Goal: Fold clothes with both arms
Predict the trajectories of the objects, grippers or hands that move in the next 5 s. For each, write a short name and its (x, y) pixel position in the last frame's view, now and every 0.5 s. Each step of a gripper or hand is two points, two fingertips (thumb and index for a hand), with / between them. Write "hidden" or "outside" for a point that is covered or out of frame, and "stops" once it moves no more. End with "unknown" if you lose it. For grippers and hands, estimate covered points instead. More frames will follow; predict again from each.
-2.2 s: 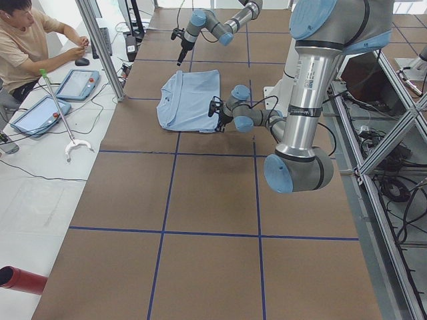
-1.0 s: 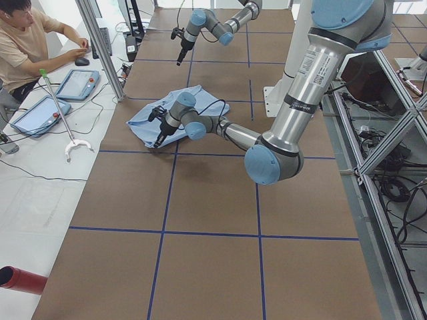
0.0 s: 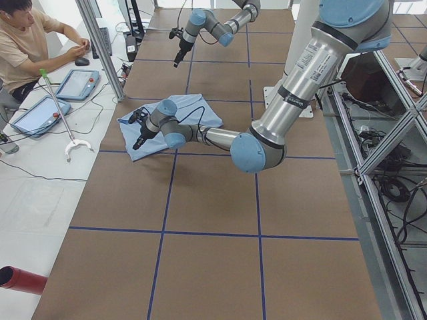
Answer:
light blue shirt: (167, 124) (167, 124) (167, 124) (167, 124) (167, 124) (167, 124) (178, 118) (191, 110) (201, 104) (205, 102) (209, 101)
robot's left gripper: (135, 149)/(138, 145) (136, 145)/(145, 134) (137, 144)/(145, 133) (137, 145)/(145, 133) (137, 145)/(146, 134) (138, 146)/(146, 135) (138, 146)/(147, 134) (139, 145)/(147, 134) (139, 142)/(147, 131) stops
robot's right gripper: (176, 68)/(181, 61) (174, 82)/(182, 77) (183, 92)/(188, 88) (187, 96)/(192, 92) (188, 98)/(192, 94) (189, 97)/(191, 95) (191, 95)/(191, 95) (203, 87)/(203, 86) (228, 81)/(228, 81) (238, 84)/(238, 83) (242, 86)/(242, 79)

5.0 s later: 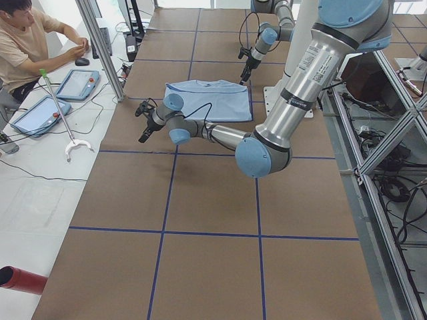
robot's right gripper: (241, 85)/(241, 79) (248, 88)/(246, 80) (248, 88)/(246, 85) (248, 90)/(246, 86) (246, 90)/(244, 87) (246, 90)/(244, 87) (245, 89)/(245, 89) (242, 85)/(242, 85) (243, 82)/(243, 82) (251, 83)/(251, 83) (246, 82)/(247, 80)

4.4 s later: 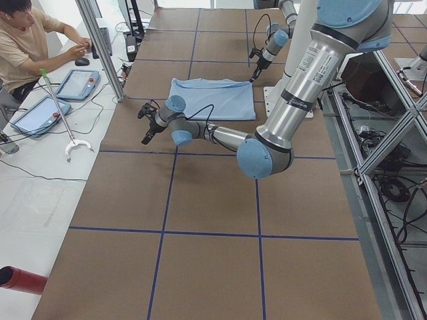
robot's left gripper: (144, 143)/(152, 131) (144, 143)/(152, 131) (145, 142)/(153, 131) (145, 142)/(153, 130) (146, 142)/(153, 130) (146, 143)/(153, 131) (146, 143)/(154, 131) (147, 143)/(154, 131) (147, 143)/(155, 131) (148, 141)/(156, 129) (162, 129)/(168, 115)
robot's right gripper: (250, 83)/(250, 83) (248, 83)/(248, 81) (242, 84)/(242, 77) (241, 86)/(240, 79) (236, 86)/(235, 82) (235, 84)/(235, 84) (235, 84)/(235, 84) (234, 81)/(234, 81) (234, 80)/(234, 79) (231, 81)/(232, 75) (227, 77)/(229, 72)

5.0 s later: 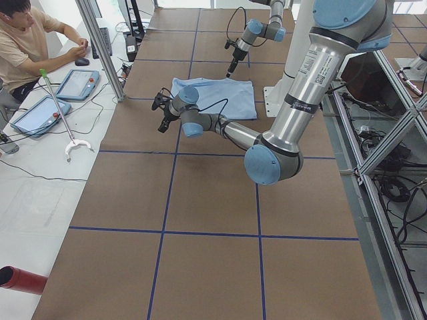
hand on the left: (83, 47)/(86, 49) (83, 46)/(86, 48) (83, 45)/(85, 47) (83, 45)/(85, 48) (83, 45)/(85, 48) (84, 46)/(86, 49) (84, 46)/(88, 49) (83, 44)/(87, 47) (81, 40)/(85, 43) stops
robot's left gripper: (159, 130)/(165, 117) (205, 118)/(207, 102) (238, 120)/(235, 105) (250, 117)/(245, 105) (252, 117)/(247, 105) (253, 117)/(248, 105) (256, 117)/(251, 106) (257, 119)/(252, 108) (256, 118)/(252, 109) (254, 118)/(250, 109) (252, 116)/(250, 111)

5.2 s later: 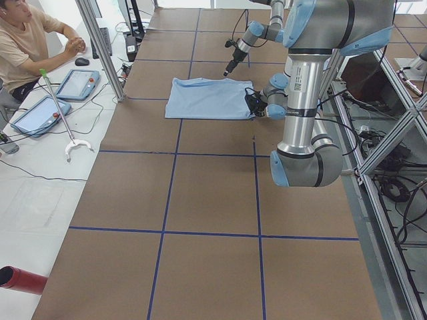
robot's left gripper: (252, 115)/(251, 112) (252, 114)/(252, 113) (252, 114)/(252, 114) (252, 114)/(252, 114) (252, 114)/(252, 113) (252, 114)/(252, 113) (252, 114)/(252, 113) (252, 114)/(252, 113) (252, 113)/(252, 113) (252, 109)/(252, 109) (255, 93)/(255, 92)
robot's right gripper: (224, 77)/(229, 73) (229, 80)/(234, 77) (232, 82)/(237, 78) (233, 83)/(238, 79) (233, 85)/(237, 82) (233, 86)/(237, 82) (233, 86)/(237, 82) (233, 85)/(236, 83) (234, 84)/(234, 84) (234, 82)/(234, 81) (239, 72)/(240, 72)

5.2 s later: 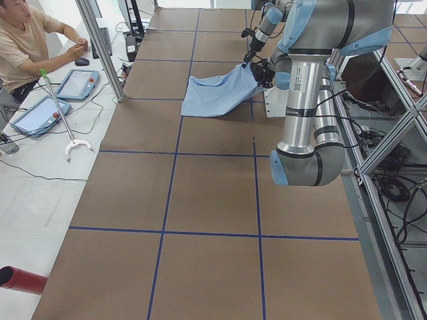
light blue shirt: (219, 93) (214, 94) (210, 96) (207, 97) (205, 97) (204, 97) stops
robot's left gripper: (258, 86)/(258, 86) (252, 83)/(251, 83) (234, 85)/(234, 84) (217, 90)/(216, 90) (198, 97)/(198, 96) (185, 106)/(185, 106) (183, 112)/(183, 111) (183, 112)/(185, 101) stops
robot's right gripper: (243, 68)/(243, 68) (236, 70)/(236, 70) (223, 72)/(224, 71) (212, 77)/(212, 77) (207, 81)/(207, 81) (207, 82)/(207, 81) (204, 81)/(205, 80) (199, 79)/(203, 74) (204, 84)/(206, 75) (211, 88)/(208, 76) (214, 90)/(210, 78)

